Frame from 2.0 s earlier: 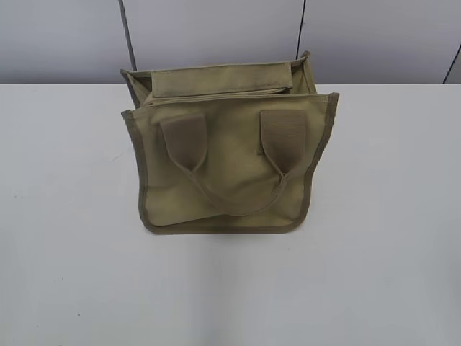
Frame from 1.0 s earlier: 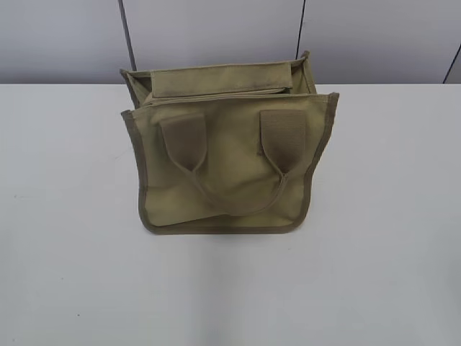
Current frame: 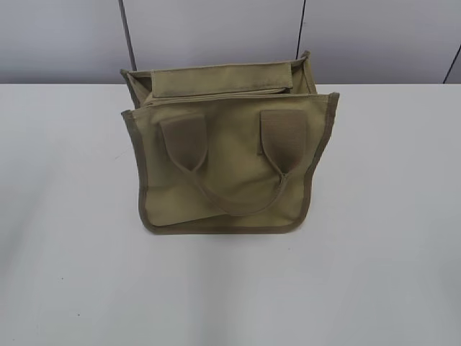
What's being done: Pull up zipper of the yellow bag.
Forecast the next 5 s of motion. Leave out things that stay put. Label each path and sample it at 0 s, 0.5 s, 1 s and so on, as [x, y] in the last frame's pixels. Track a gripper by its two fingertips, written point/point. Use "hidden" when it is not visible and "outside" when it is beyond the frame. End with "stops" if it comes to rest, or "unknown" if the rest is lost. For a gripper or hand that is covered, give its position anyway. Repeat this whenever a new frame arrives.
robot's left gripper: outside outside/[26, 82] [82, 132]/[104, 135] [130, 164]/[150, 171] [145, 162]/[165, 168] [144, 162]/[149, 164] [134, 160]/[135, 160] [115, 146]/[116, 147] [89, 118]/[90, 119] [87, 89]/[88, 90] [84, 84]/[85, 84]

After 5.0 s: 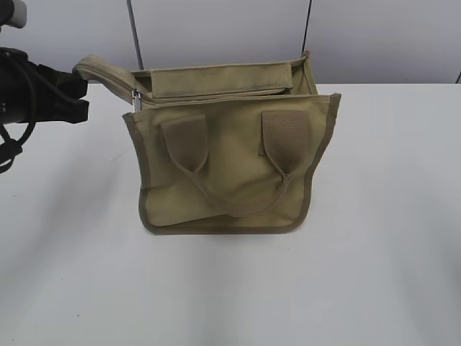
silver metal zipper pull: [137, 101] [136, 99] [136, 98] [136, 98] [138, 97] hidden hidden hidden [153, 91] [173, 98] [196, 89]
robot's left gripper: [84, 85]/[85, 85] [83, 81]/[84, 81] [83, 78]/[84, 78] [81, 82]/[83, 82] [87, 85]/[89, 85] [85, 76]/[87, 76] [80, 59]/[81, 59] [77, 52]/[78, 52] [76, 55]/[78, 55] [72, 67]/[73, 68] [68, 68]/[69, 69]
robot's right gripper: outside [391, 92]/[434, 80] [235, 88]/[278, 78] [140, 82]/[187, 77] [98, 96]/[143, 95] [102, 111]/[137, 110] [116, 114]/[132, 114] [127, 111]/[133, 110] [139, 93]/[144, 92] [165, 102]/[170, 100] [203, 102]/[207, 101]

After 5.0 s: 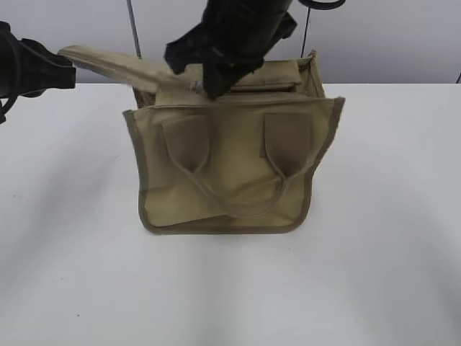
khaki-yellow canvas bag: [229, 148] [226, 146] [225, 146] [224, 146] [218, 149] [219, 150] [221, 151] [224, 149] stops
silver metal zipper pull: [198, 88] [194, 90] [194, 90] hidden hidden hidden [211, 105] [240, 96] [283, 85] [303, 80] [286, 86]
robot's left gripper: [67, 69]/[69, 69] [66, 68]/[67, 68] [66, 59]/[68, 60] [65, 49]/[66, 49] [64, 44]/[66, 44] [64, 44]/[66, 44] [65, 51]/[66, 51] [65, 59]/[67, 59] [65, 59]/[66, 59] [65, 58]/[66, 58] [43, 69]/[85, 70]
robot's right gripper: [211, 101]/[213, 100] [247, 84]/[247, 84] [157, 97]/[178, 91] [181, 101]/[201, 93] [163, 130]/[176, 124] [175, 124]/[179, 122] [189, 114]/[193, 112] [221, 106]/[225, 103] [281, 90]/[285, 88] [289, 88]/[294, 86] [292, 64]/[332, 45]

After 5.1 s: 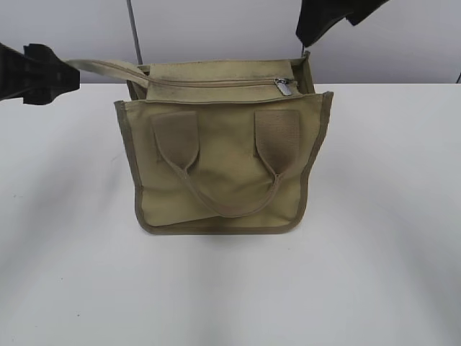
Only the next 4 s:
robot's left gripper: [35, 78]/[78, 79] outside/[6, 105] outside outside stops
robot's right gripper: [299, 46]/[340, 26] outside outside outside stops

